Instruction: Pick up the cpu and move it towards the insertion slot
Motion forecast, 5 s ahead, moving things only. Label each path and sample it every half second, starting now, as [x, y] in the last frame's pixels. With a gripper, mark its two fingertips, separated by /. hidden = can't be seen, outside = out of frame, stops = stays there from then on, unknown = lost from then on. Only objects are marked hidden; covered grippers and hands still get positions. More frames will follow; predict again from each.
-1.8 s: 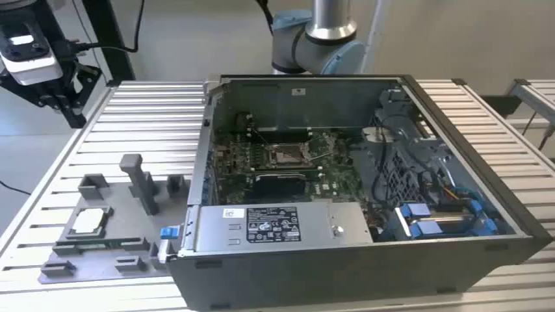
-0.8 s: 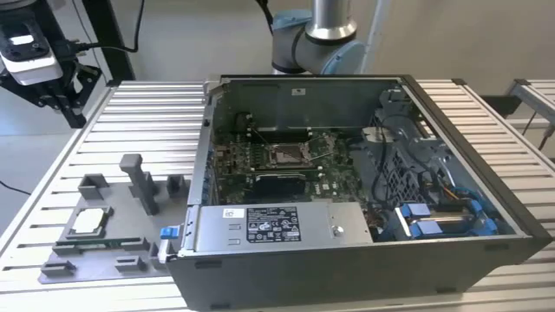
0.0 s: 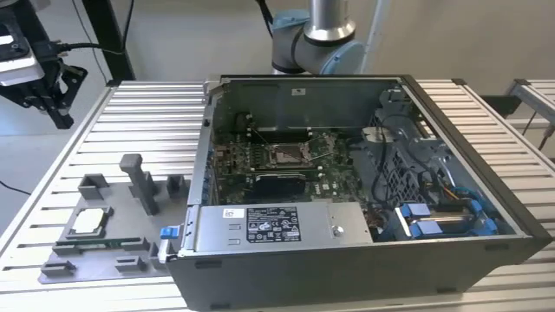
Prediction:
gripper: [62, 121]/[62, 121] [49, 129]/[49, 129] [44, 141]/[44, 141] [49, 144]/[49, 144] [50, 144]/[50, 144] [50, 144]/[50, 144] [50, 144]/[50, 144] [53, 148]/[53, 148] [55, 152]/[55, 152] [58, 156]/[58, 156] [60, 160]/[60, 160]

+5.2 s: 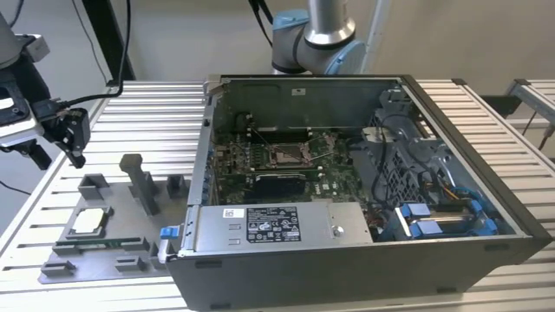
gripper: [61, 161]/[61, 161] [86, 156]/[26, 157] [87, 158]/[28, 159] [89, 162]/[31, 163] [91, 166]/[33, 167] [94, 170]/[37, 171] [96, 175]/[39, 176] [98, 179]/[42, 181] [98, 185]/[43, 187] [99, 192]/[44, 193] [101, 196]/[46, 198]

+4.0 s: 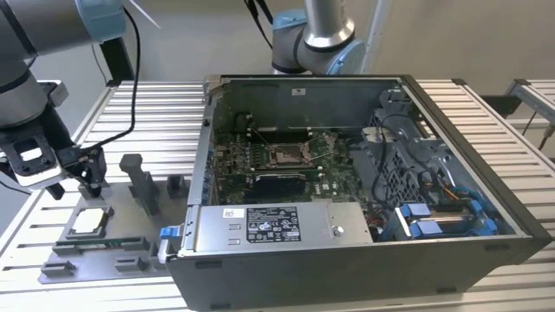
gripper: [98, 185]/[43, 187] [99, 192]/[44, 193] [101, 196]/[46, 198] [102, 199]/[48, 201] [103, 203]/[50, 204] [104, 206]/[52, 208] [105, 209]/[53, 211] [106, 211]/[54, 213] stops

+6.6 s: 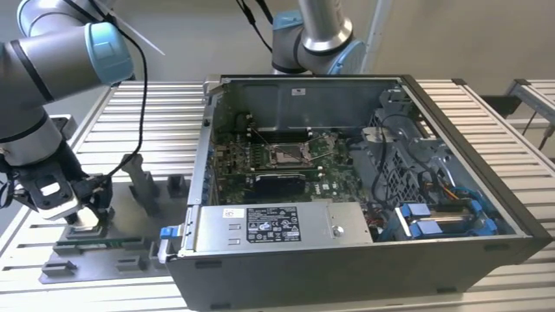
square silver CPU: [85, 218] [79, 210] [73, 202] [68, 194] [62, 189] [58, 184] [54, 179] [50, 175] [47, 171] [44, 167] [40, 163]
gripper: [83, 216]/[83, 216] [78, 209]/[78, 209] [73, 202]/[73, 202] [67, 193]/[67, 193] [62, 186]/[62, 186] [59, 181]/[59, 181] [56, 177]/[56, 177] [52, 172]/[52, 172] [49, 167]/[49, 167] [45, 161]/[45, 161] [42, 157]/[42, 157]

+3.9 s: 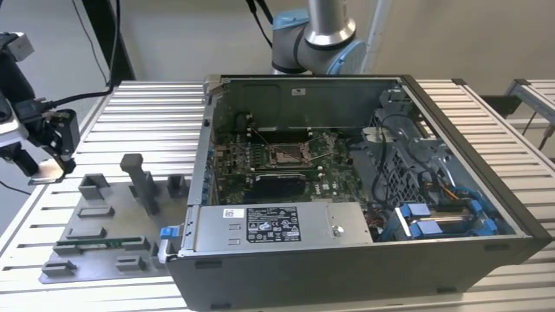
square silver CPU: [48, 172] [44, 167] [41, 163] [38, 159] [34, 155] [31, 151] [28, 147] [22, 139] [15, 130] [11, 124] [17, 122]
gripper: [50, 168]/[50, 168] [46, 162]/[46, 162] [43, 157]/[43, 157] [41, 155]/[41, 155] [39, 152]/[39, 152] [36, 148]/[36, 148] [33, 144]/[33, 144] [29, 137]/[29, 137] [21, 125]/[21, 125] [16, 118]/[16, 118] [19, 118]/[19, 118]

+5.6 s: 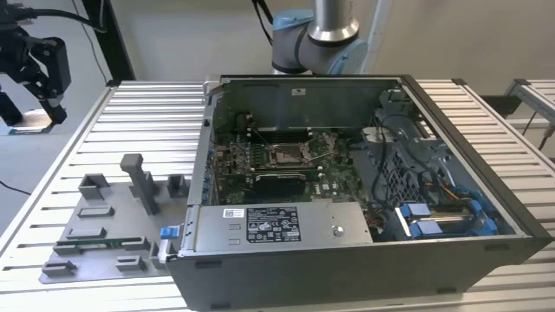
square silver CPU: [33, 121] [54, 120] [75, 120] [96, 119] [113, 118] [132, 117] [150, 116] [168, 115] [186, 114] [202, 113] [219, 112]
gripper: [41, 118]/[41, 118] [61, 118]/[61, 118] [79, 118]/[79, 118] [98, 118]/[98, 118] [116, 117]/[116, 117] [134, 117]/[134, 117] [152, 117]/[152, 117] [169, 116]/[169, 116] [184, 116]/[184, 116] [199, 115]/[199, 115] [213, 114]/[213, 114]

